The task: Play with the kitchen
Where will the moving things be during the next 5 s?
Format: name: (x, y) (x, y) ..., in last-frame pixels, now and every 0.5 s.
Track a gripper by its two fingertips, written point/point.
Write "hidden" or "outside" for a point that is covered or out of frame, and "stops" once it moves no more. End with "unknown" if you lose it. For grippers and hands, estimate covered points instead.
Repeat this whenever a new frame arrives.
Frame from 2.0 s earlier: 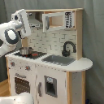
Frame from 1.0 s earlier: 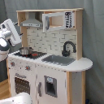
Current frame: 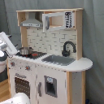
gripper: (12, 36)/(18, 44) (10, 41)/(17, 49) (9, 48)/(16, 54) (8, 53)/(15, 59) (8, 58)/(16, 64) (12, 64)/(20, 69) (20, 67)/(27, 72) (24, 67)/(31, 73) (24, 65)/(31, 71) (25, 65)/(31, 71) (28, 68)/(28, 68)

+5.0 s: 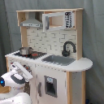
gripper: (28, 68)/(28, 68) (28, 68)/(28, 68) (28, 68)/(28, 68) (28, 68)/(28, 68) (28, 68)/(28, 68) (26, 68)/(30, 69) (22, 69)/(29, 70) (22, 71)/(29, 74) (23, 71)/(30, 76) (22, 72)/(28, 77) (20, 72)/(27, 78)

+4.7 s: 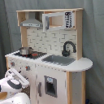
white oven door with window: (23, 89) (23, 89) (23, 89) (23, 89) (23, 89) (23, 89) (23, 89) (23, 89) (22, 89) (20, 90) (18, 91)
gripper: (21, 72)/(28, 78) (20, 71)/(26, 78) (20, 71)/(25, 78) (20, 70)/(24, 79) (21, 71)/(24, 80) (23, 73)/(25, 82) (24, 74)/(25, 83) (24, 73)/(24, 81) (24, 77)/(24, 77) (21, 78)/(21, 78) (18, 79)/(18, 79)

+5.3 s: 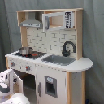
white oven door with window: (17, 91) (15, 91) (13, 91) stops
gripper: (16, 79)/(16, 79) (13, 80)/(13, 80) (11, 80)/(11, 81) (11, 76)/(10, 86) (9, 78)/(9, 88) (6, 73)/(7, 82) (3, 68)/(5, 78) (2, 63)/(5, 73) (2, 59)/(5, 68) (4, 55)/(8, 64) (7, 52)/(11, 61)

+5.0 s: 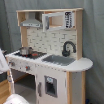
gripper: (7, 52)/(11, 61) (11, 51)/(16, 59) (16, 50)/(20, 58) (20, 51)/(24, 58) (22, 53)/(26, 60) (24, 56)/(28, 62) (24, 58)/(28, 63) (23, 61)/(26, 66) (23, 65)/(25, 70) (24, 70)/(26, 75) (24, 74)/(25, 78)

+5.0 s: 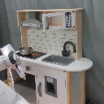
white oven door with window: (13, 91) (13, 91) hidden hidden hidden hidden hidden hidden hidden (8, 92) (6, 92)
gripper: (24, 74)/(25, 78) (22, 75)/(24, 80) (23, 78)/(25, 83) (24, 81)/(25, 83) (26, 83)/(26, 83) (23, 86)/(23, 86) (20, 88)/(20, 88) (18, 88)/(18, 88) (15, 88)/(15, 88) (14, 87)/(14, 87) (13, 88)/(13, 88)

